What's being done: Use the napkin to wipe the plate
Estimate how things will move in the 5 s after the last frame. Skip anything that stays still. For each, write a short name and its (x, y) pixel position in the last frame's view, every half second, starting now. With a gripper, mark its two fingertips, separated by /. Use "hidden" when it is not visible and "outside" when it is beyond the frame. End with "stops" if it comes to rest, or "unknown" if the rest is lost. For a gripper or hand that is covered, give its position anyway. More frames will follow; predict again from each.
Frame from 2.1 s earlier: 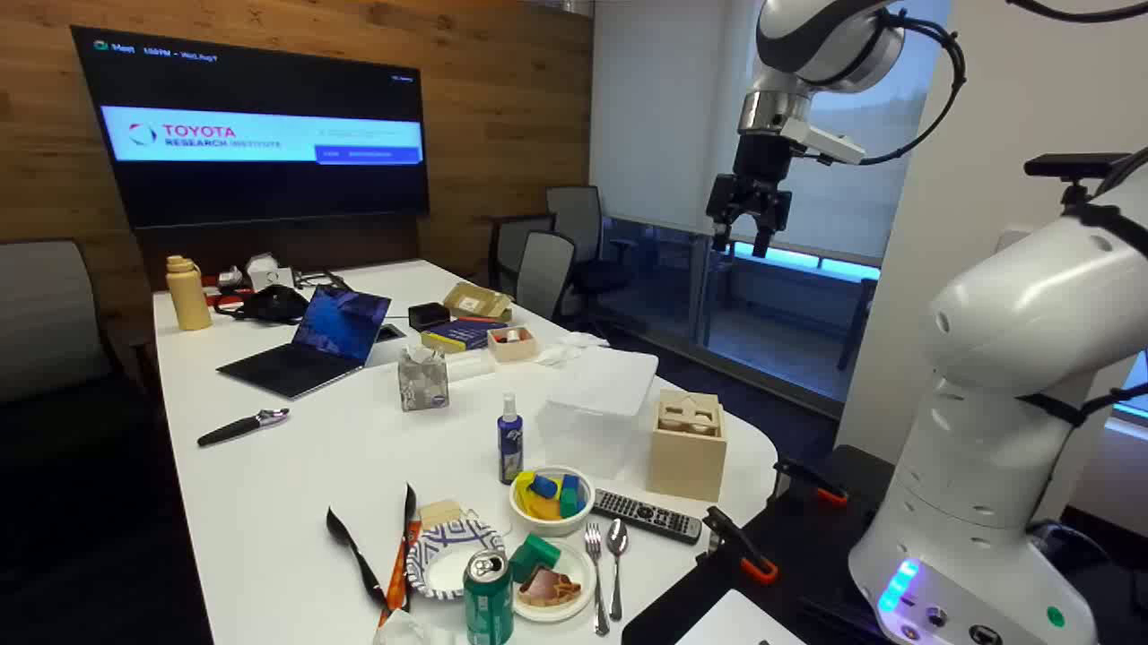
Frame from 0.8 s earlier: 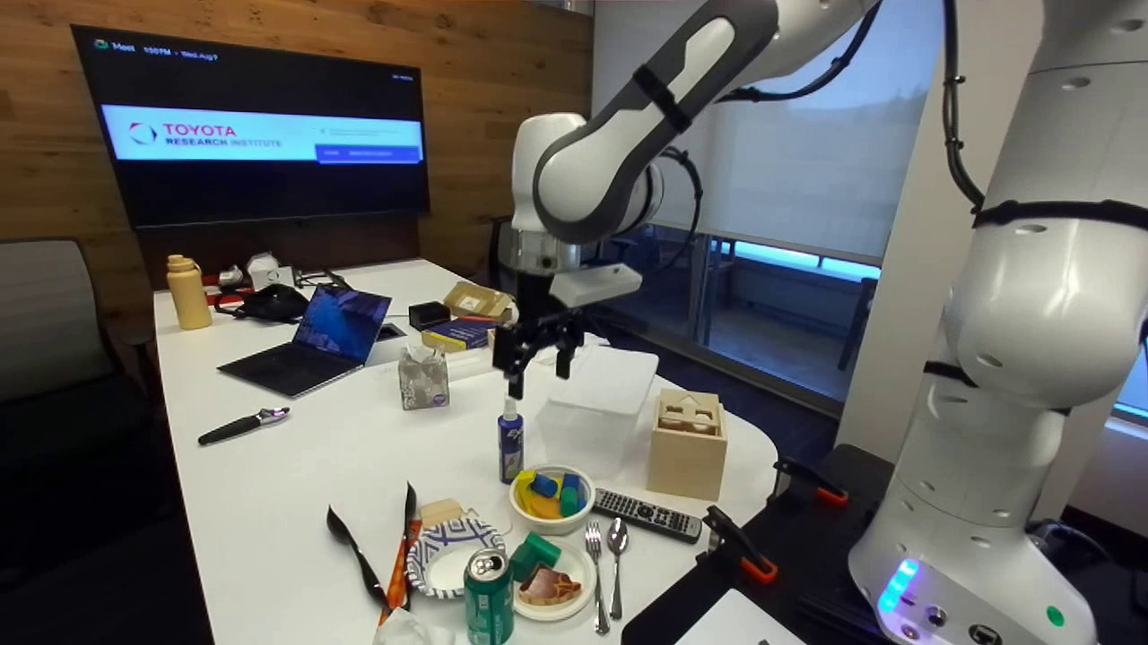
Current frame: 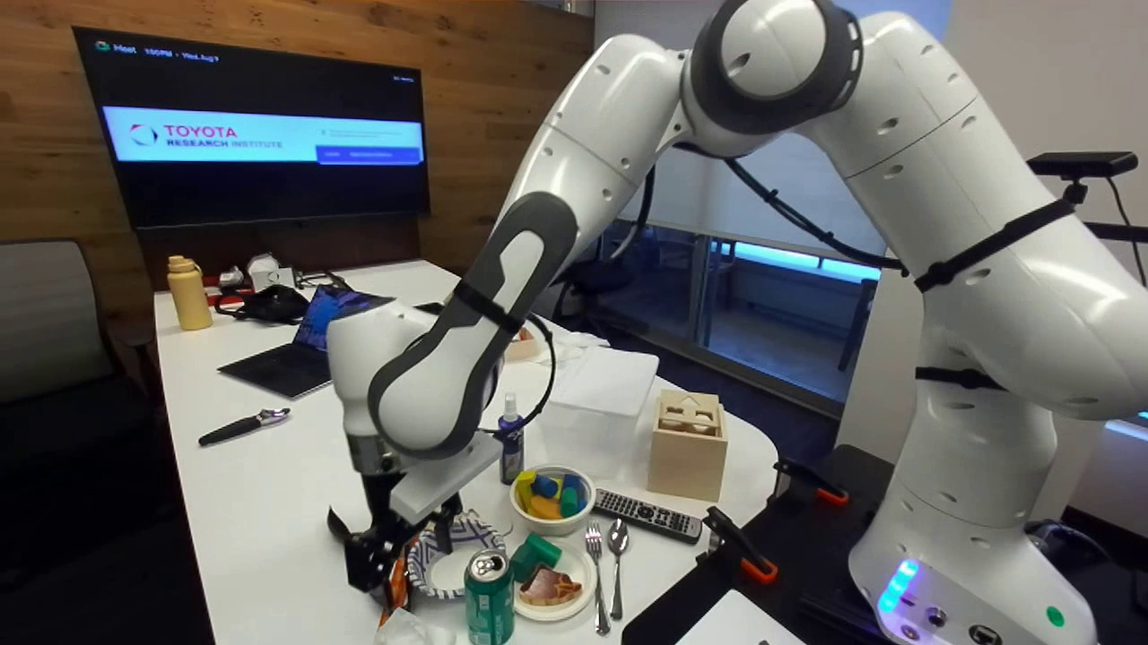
white paper napkin: (409, 636) (409, 636) (400, 638) (389, 637) (361, 600) (376, 543) (411, 534) (466, 529) (477, 532) (465, 546) (456, 554)
gripper: (442, 551)/(389, 599) (416, 615)/outside (398, 641)/outside outside (346, 594)/(345, 595) (365, 520)/(364, 521) (400, 516)/(399, 517) (465, 510)/(465, 511) (479, 512)/(478, 512) (465, 533)/(465, 534) (445, 544)/(444, 545)

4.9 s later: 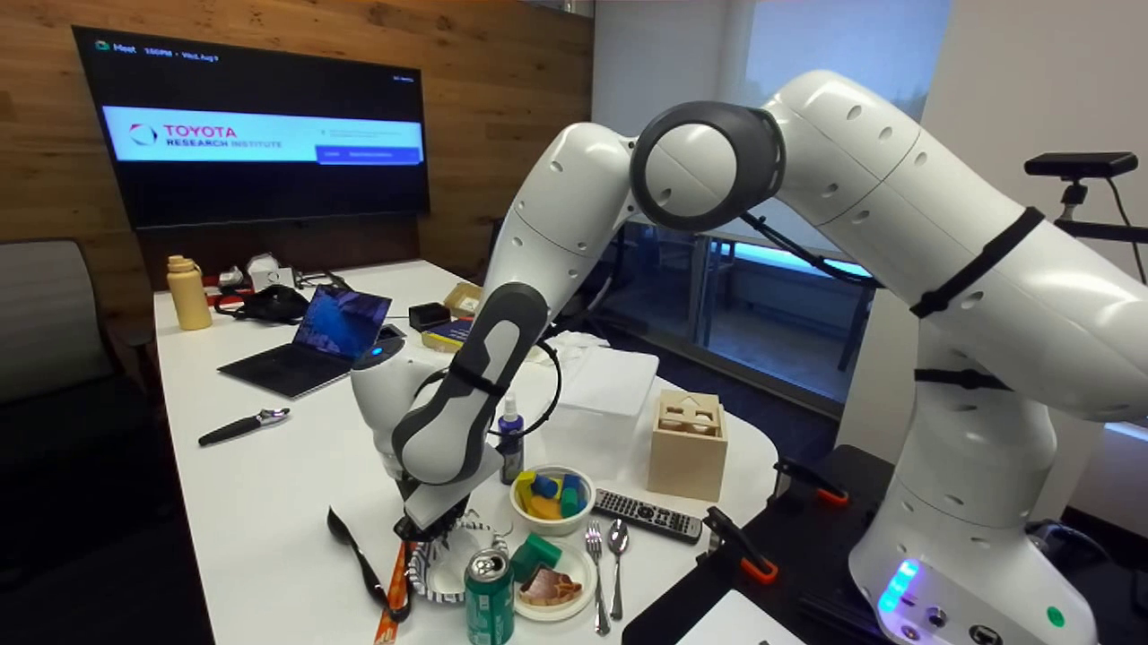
white paper napkin: (457, 554) (450, 554) (448, 554) (448, 556) (450, 560) (447, 569) (430, 578) (408, 580) (407, 575) (439, 562) (462, 550)
blue patterned paper plate: (456, 559) (453, 558) (448, 558) (450, 558) (456, 560) (445, 567) (425, 577) (409, 580) (408, 575) (439, 562) (457, 556)
black tongs: (380, 552) (379, 552) (376, 552) (374, 552) (373, 553) (373, 554) (364, 556) (352, 557) stops
orange chopstick packet: (396, 584) (394, 585) (389, 587) (388, 587) (389, 586) (388, 587) (372, 594) (355, 594) stops
gripper: (449, 542)/(448, 542) (417, 564)/(417, 564) (424, 551)/(423, 552) (460, 536)/(459, 537) (477, 541)/(476, 542) (453, 562)/(452, 563) (425, 577)/(424, 578) (390, 581)/(389, 582) (393, 567)/(392, 567) (441, 549)/(440, 549) (467, 541)/(467, 542)

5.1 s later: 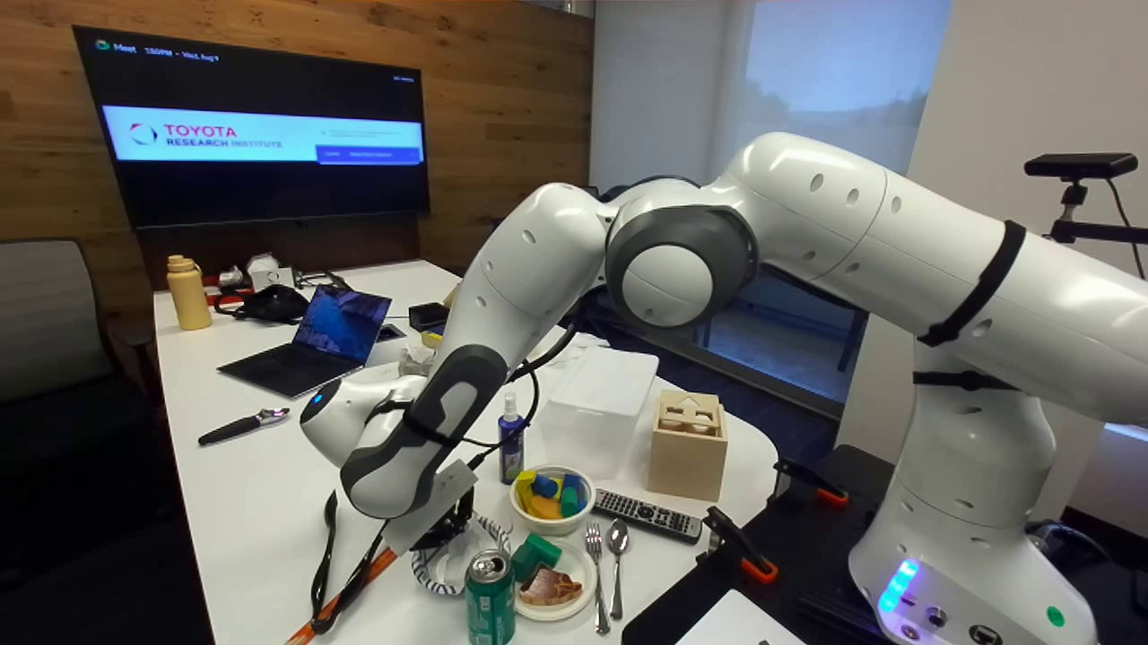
white paper napkin: (465, 548) (448, 543) (451, 545) (458, 545) (448, 536) (423, 534) (388, 568) (396, 613) (411, 627) stops
gripper: (467, 540)/(466, 541) (434, 537)/(433, 538) (440, 532)/(439, 533) (470, 528)/(469, 529) (439, 519)/(438, 519) (417, 504)/(416, 504) (368, 551)/(368, 552) (390, 591)/(389, 592) (412, 587)/(396, 618) (399, 525)/(364, 578) (448, 473)/(401, 517)

